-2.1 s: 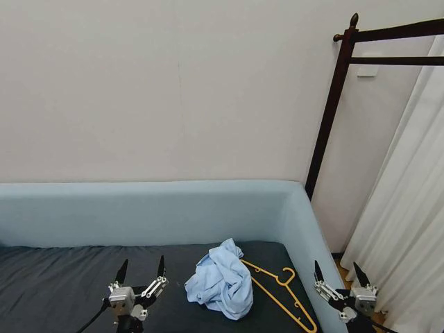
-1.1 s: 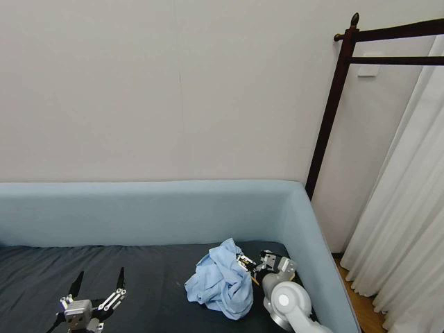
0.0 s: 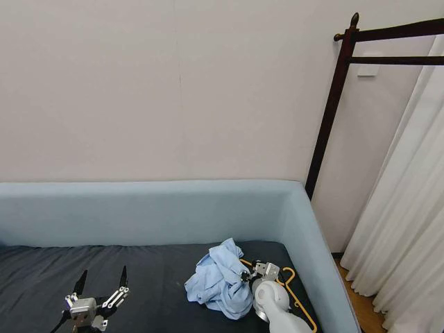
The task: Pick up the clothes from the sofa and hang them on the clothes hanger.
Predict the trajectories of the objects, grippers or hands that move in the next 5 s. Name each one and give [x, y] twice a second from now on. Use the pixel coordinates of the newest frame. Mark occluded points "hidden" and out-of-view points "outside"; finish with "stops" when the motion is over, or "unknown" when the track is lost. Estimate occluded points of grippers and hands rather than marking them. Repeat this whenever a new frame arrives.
light blue shirt: [221, 280] [221, 277] [228, 259] [244, 229] [256, 211] [239, 255] [234, 278] [238, 277] stops
robot's right gripper: [247, 275] [245, 261] [242, 210] [255, 148] [248, 106] [243, 212] [260, 221] [277, 239] [237, 291] [233, 298] [232, 302]

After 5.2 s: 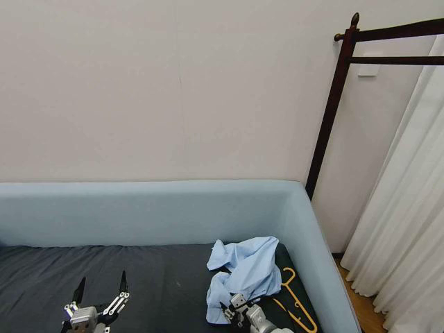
light blue shirt: [241, 276] [241, 276] [234, 269] [224, 216] [211, 221] [215, 263] [225, 292] [228, 292] stops
robot's left gripper: [103, 282] [103, 282] [100, 281] [95, 279] [93, 278] [98, 280] [99, 279] [98, 280] [78, 283] [75, 285] [79, 285]
robot's right gripper: [229, 302] [227, 301] [220, 229] [226, 149] [220, 81] [255, 228] [286, 255] [255, 243] [223, 261] [223, 275] [226, 281]

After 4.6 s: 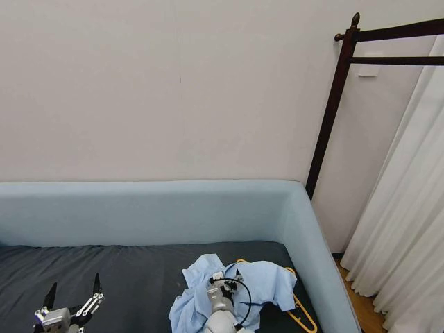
robot's right gripper: [226, 277] [223, 281] [227, 286] [225, 286] [221, 280] [229, 280] [242, 275] [221, 278] [226, 288] [227, 278] [239, 280]

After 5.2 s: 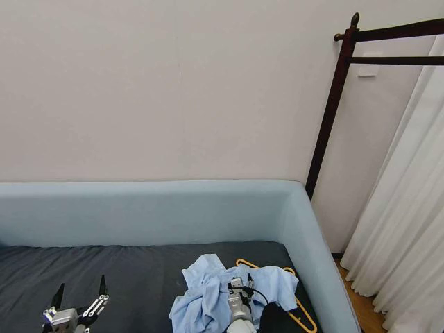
light blue shirt: [228, 293] [227, 290] [225, 287] [219, 275] [213, 263] [211, 255] [208, 255] [210, 254] [209, 251] [200, 244] [191, 241]
robot's left gripper: [83, 287] [85, 286] [93, 280] [128, 264] [149, 289] [159, 273] [169, 255] [182, 263] [182, 268] [144, 221] [85, 111]
robot's right gripper: [242, 280] [234, 281] [232, 255] [227, 207] [203, 186] [196, 175] [196, 177] [196, 176] [201, 174] [220, 159] [230, 128]

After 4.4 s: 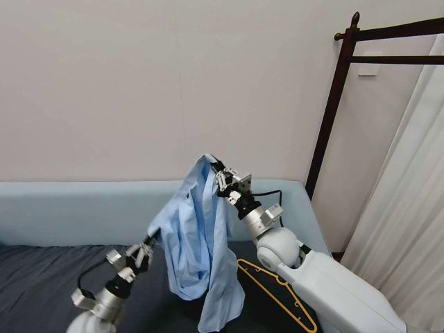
light blue shirt: [202, 244] [193, 241] [184, 238] [177, 246] [180, 286] [181, 294] [180, 300] stops
orange clothes hanger: [279, 293] [279, 293] [279, 293] [279, 293] [279, 293] [279, 293] [279, 293] [279, 293] [279, 293] [278, 293] [275, 279]
robot's left gripper: [159, 240] [97, 128] [90, 145] [94, 161] [118, 240] [123, 247] [126, 249] stops
robot's right gripper: [214, 165] [230, 133] [230, 142] [224, 162] [221, 244] [254, 261] [274, 278] [288, 292] [293, 296] [295, 298] [294, 285]

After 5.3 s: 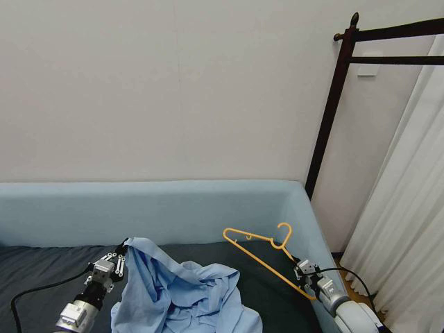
light blue shirt: [179, 298] [177, 295] [176, 293] [176, 294] [177, 287] [180, 277] [186, 264] [188, 262] [180, 280] [171, 293] [169, 296]
orange clothes hanger: [272, 258] [240, 267] [212, 271] [195, 264] [192, 254] [198, 237] [204, 216] [203, 212] [190, 238] [173, 257] [170, 257]
robot's left gripper: [125, 244] [124, 236] [132, 235] [165, 252] [184, 276] [183, 281] [163, 284] [123, 218] [125, 236] [140, 259] [146, 264]
robot's right gripper: [293, 260] [258, 286] [240, 278] [221, 275] [221, 264] [228, 248] [239, 224] [235, 222] [223, 244] [210, 257] [206, 254]

